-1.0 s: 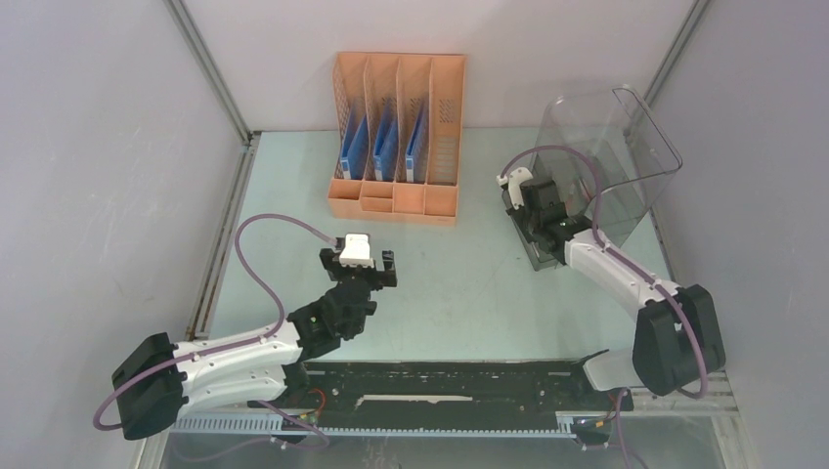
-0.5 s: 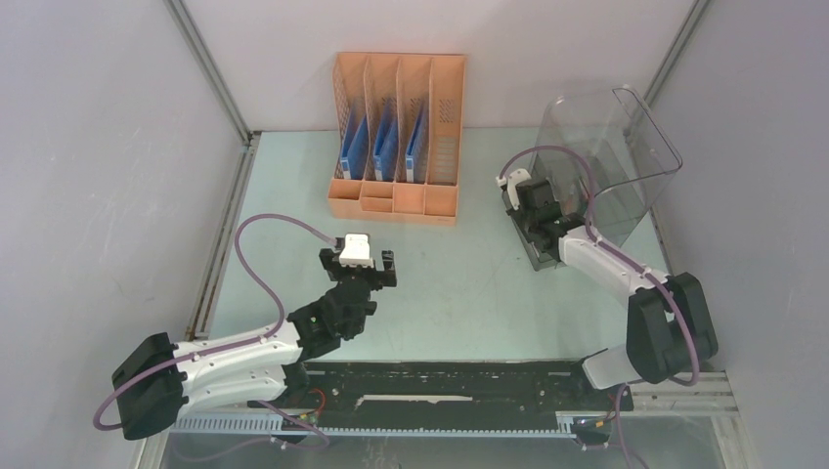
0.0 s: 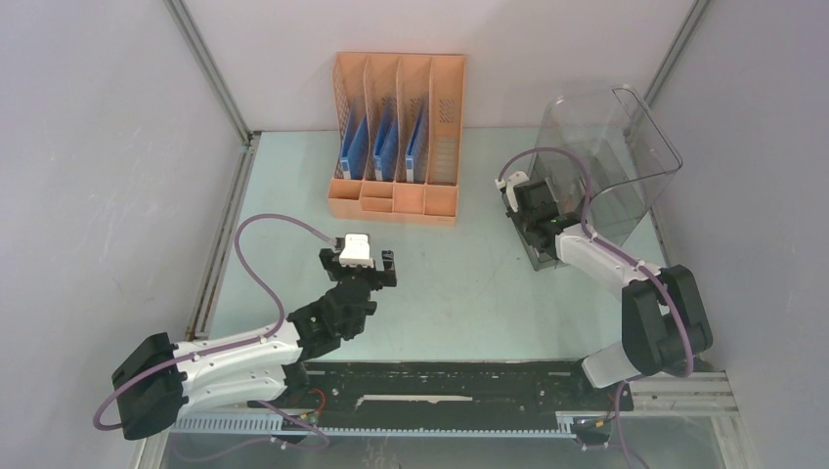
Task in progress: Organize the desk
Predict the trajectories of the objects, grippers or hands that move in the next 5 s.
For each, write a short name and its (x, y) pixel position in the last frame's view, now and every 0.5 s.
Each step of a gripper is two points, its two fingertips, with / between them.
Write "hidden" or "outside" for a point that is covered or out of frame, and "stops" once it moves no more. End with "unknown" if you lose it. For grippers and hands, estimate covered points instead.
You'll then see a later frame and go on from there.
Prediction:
clear plastic drawer: (551, 222) (551, 222) (551, 222) (551, 222) (551, 222) (556, 220) (567, 217) (574, 215) stops
robot's left gripper: (349, 248)/(388, 250) (349, 249)/(388, 250) (349, 249)/(388, 250) (350, 249)/(387, 250) (349, 250)/(387, 251) (349, 249)/(387, 250) (349, 249)/(387, 251) (349, 249)/(388, 251) (302, 206)/(340, 199) (272, 171)/(312, 168) (240, 168)/(279, 170)
robot's right gripper: (533, 230)/(541, 225) (521, 234)/(530, 228) (511, 243)/(516, 238) (513, 240)/(513, 240) (513, 244)/(513, 244) (543, 226)/(543, 226) (528, 231)/(530, 228) (543, 225)/(550, 218) (552, 234)/(588, 205) (566, 204)/(606, 172) (578, 214)/(625, 181)

